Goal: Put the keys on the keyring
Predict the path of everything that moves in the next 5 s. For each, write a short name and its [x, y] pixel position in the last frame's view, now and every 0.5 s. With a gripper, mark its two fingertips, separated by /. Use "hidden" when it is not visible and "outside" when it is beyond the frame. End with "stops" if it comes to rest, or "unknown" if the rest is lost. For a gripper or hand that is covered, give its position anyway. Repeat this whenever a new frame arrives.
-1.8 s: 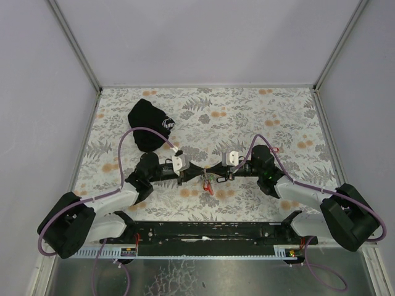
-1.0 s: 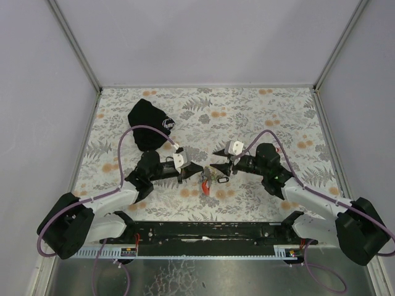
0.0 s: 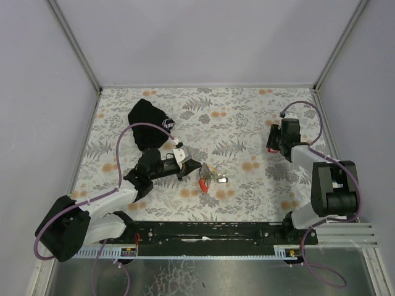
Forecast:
key with red tag: [273, 150] [273, 151] [270, 159] [270, 159] [261, 157] [252, 154] [249, 154] [249, 154] [248, 152] [244, 156] [235, 162]
robot's right gripper: [269, 142]/[278, 143] [272, 146]/[277, 148] [257, 156]/[259, 157] [266, 155]/[275, 155] [266, 155]/[274, 156] [252, 155]/[255, 155] [250, 153]/[256, 152] [249, 153]/[253, 151] [251, 152]/[251, 152] [247, 151]/[247, 151] [233, 160]/[233, 160]

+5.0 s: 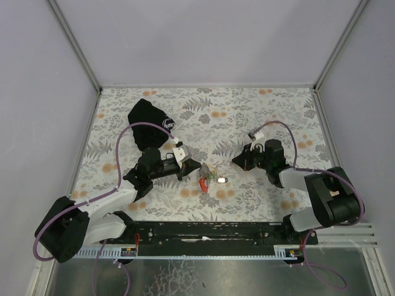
robot's right gripper: [233, 160]/[233, 160] [229, 168]/[229, 167] [229, 167]/[232, 166] [231, 165]/[235, 165] [229, 170]/[232, 170] [228, 170]/[231, 170] [228, 168]/[230, 168] [236, 165]/[236, 165] [240, 169]/[240, 169] [236, 171]/[236, 171] [233, 171]/[239, 169]

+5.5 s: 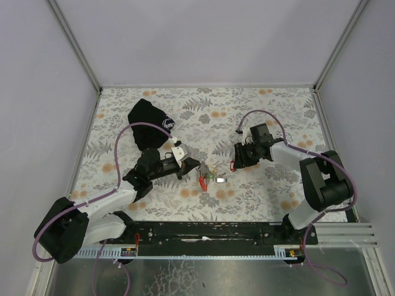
key with red tag: [233, 166] [231, 166] [230, 166] [229, 165] [228, 165] [227, 167] [225, 165] [223, 162] [213, 168] [209, 170] [208, 170]
robot's right gripper: [234, 167]/[239, 166] [231, 169]/[234, 168] [230, 170]/[232, 169] [230, 170]/[231, 170] [230, 172]/[232, 172] [230, 173]/[230, 173] [228, 156]/[228, 156] [223, 159]/[223, 159] [213, 165]/[213, 165] [210, 166]/[210, 166] [210, 168]/[210, 168]

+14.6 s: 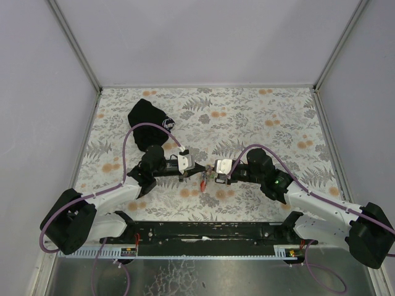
key with red tag: [209, 170] [209, 170] [209, 170] [209, 170] [208, 172] [206, 175] [204, 179] stops

